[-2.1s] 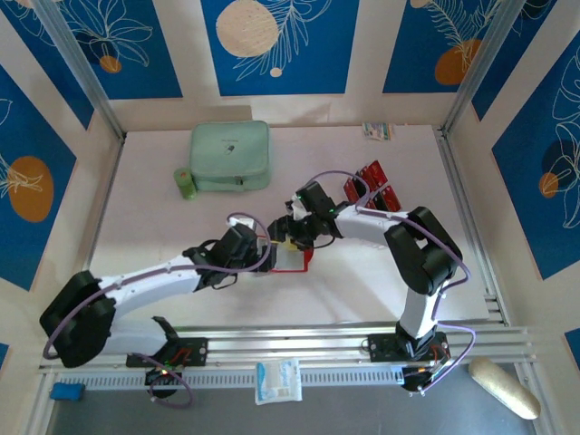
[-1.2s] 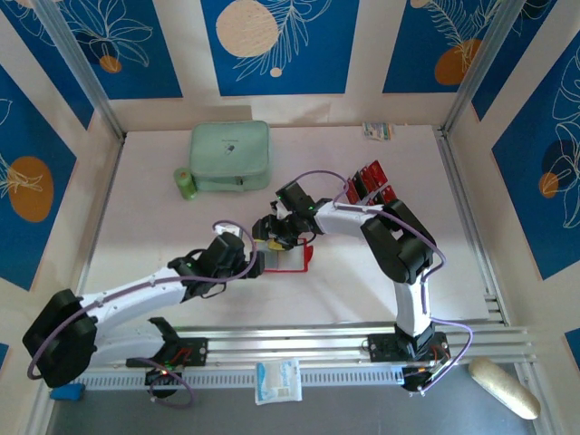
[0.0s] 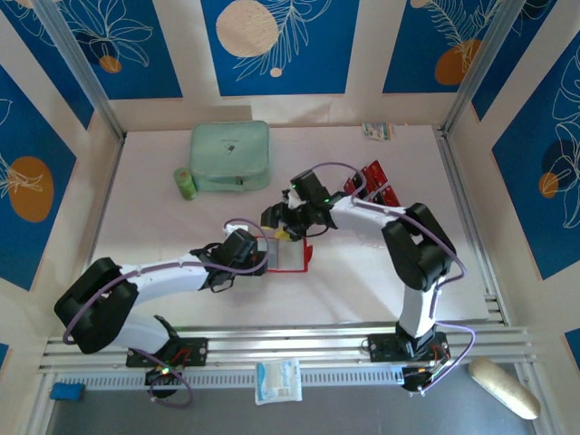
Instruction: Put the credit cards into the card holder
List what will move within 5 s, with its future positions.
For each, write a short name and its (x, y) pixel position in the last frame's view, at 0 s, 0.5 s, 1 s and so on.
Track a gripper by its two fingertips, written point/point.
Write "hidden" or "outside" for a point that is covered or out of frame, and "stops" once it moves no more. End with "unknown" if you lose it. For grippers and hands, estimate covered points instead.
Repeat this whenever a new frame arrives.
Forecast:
red credit card: (372, 212) (372, 212) (372, 212) (372, 212) (372, 212) (371, 212) (358, 214) (338, 216) (317, 219) (305, 228) (296, 238)
robot's left gripper: (228, 257)/(259, 258) (225, 260)/(256, 261) (225, 260)/(256, 261) (225, 260)/(256, 260) (225, 260)/(256, 261) (225, 260)/(255, 261) (225, 260)/(255, 261) (227, 254)/(258, 255) (236, 240)/(268, 244) (232, 245)/(263, 249) (226, 250)/(257, 255)
robot's right gripper: (262, 227)/(277, 234) (317, 203)/(334, 204) (356, 206)/(371, 203) (369, 207)/(379, 205) (369, 209)/(378, 207) (372, 210)/(379, 208) (370, 211)/(370, 211) (362, 199)/(363, 199) (325, 208)/(325, 208) (300, 236)/(300, 236) (295, 243)/(295, 243)

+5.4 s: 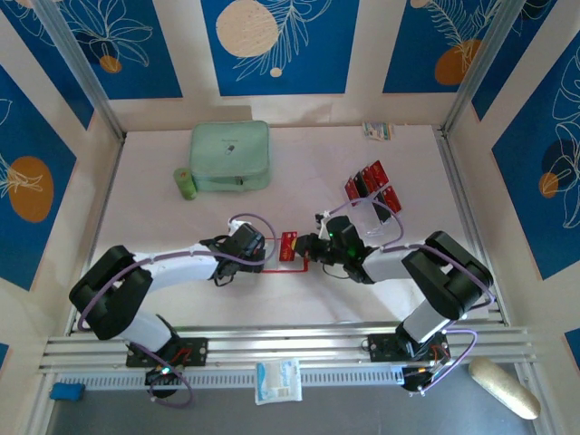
robot's right gripper: (294, 244)/(294, 244) (291, 246)/(291, 246) (290, 246)/(291, 247) (289, 245)/(289, 245) (289, 246)/(289, 246) (289, 247)/(289, 247) (289, 251)/(289, 251) stops

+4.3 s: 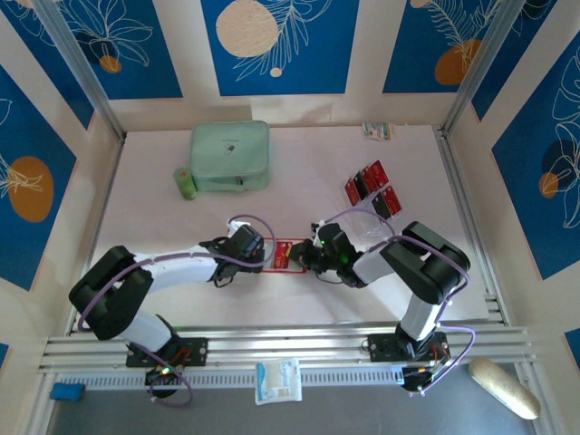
red credit card: (283, 255) (282, 256) (278, 254) (276, 254) (274, 254) (268, 254) stops
robot's left gripper: (223, 252)/(254, 256) (223, 252)/(254, 256) (223, 252)/(254, 256) (223, 253)/(254, 256) (223, 253)/(254, 256) (217, 248)/(249, 249) (214, 254)/(245, 255) (214, 255)/(245, 255) (214, 254)/(245, 255) (224, 237)/(256, 236) (245, 242)/(275, 244)
robot's right gripper: (289, 253)/(289, 253) (287, 254)/(288, 254) (277, 249)/(285, 253) (288, 247)/(292, 248) (281, 254)/(283, 254) (275, 253)/(277, 253) (277, 250)/(278, 250) (275, 252)/(276, 252) (275, 250)/(276, 250) (288, 236)/(289, 236) (296, 246)/(296, 246)

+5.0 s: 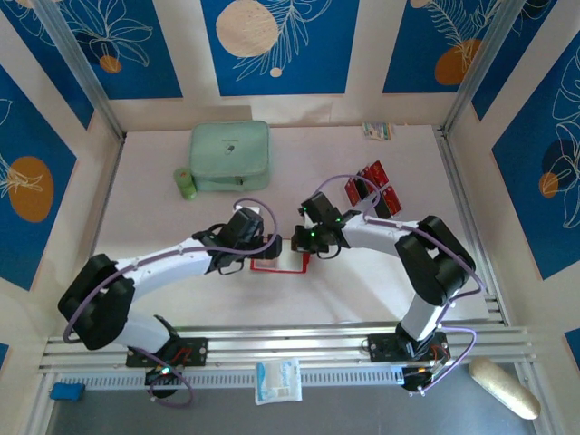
robot's left gripper: (245, 242)/(275, 244) (248, 247)/(278, 249) (249, 250)/(279, 253) (250, 250)/(279, 253) (252, 250)/(282, 252) (249, 255)/(278, 258) (249, 255)/(278, 258) (248, 255)/(277, 257) (244, 247)/(274, 249) (233, 246)/(264, 247) (231, 252)/(262, 253)
robot's right gripper: (296, 246)/(296, 246) (301, 248)/(302, 248) (298, 249)/(299, 249) (294, 249)/(295, 249) (291, 249)/(291, 249) (289, 247)/(292, 248) (287, 242)/(298, 246) (285, 243)/(295, 246) (274, 235)/(285, 239) (256, 235)/(267, 239) (254, 237)/(266, 241)

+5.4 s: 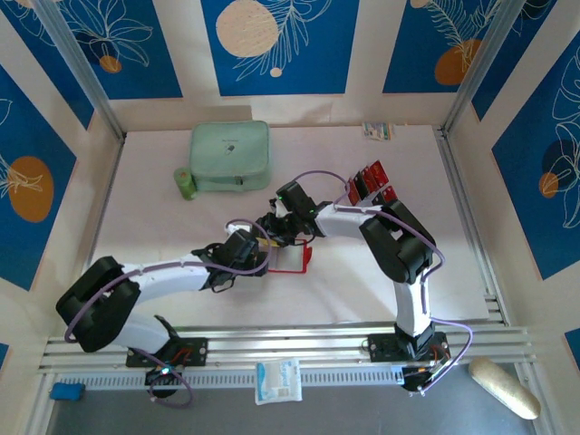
black credit card: (382, 207) (382, 207) (382, 207) (382, 207) (378, 205) (375, 203) (370, 198) (338, 203) (301, 237) (290, 245) (285, 243)
robot's left gripper: (229, 256)/(260, 259) (225, 259)/(256, 261) (224, 259)/(255, 261) (224, 259)/(255, 261) (224, 259)/(255, 261) (224, 259)/(255, 261) (224, 256)/(255, 258) (233, 242)/(264, 244) (233, 246)/(264, 250) (229, 249)/(260, 254) (226, 252)/(257, 256)
robot's right gripper: (254, 236)/(265, 240) (287, 204)/(298, 208) (365, 192)/(376, 195) (385, 199)/(394, 199) (383, 202)/(389, 203) (383, 202)/(383, 202) (374, 192)/(374, 192) (340, 197)/(341, 198) (307, 234)/(307, 234) (298, 241)/(299, 241) (293, 240)/(293, 241)

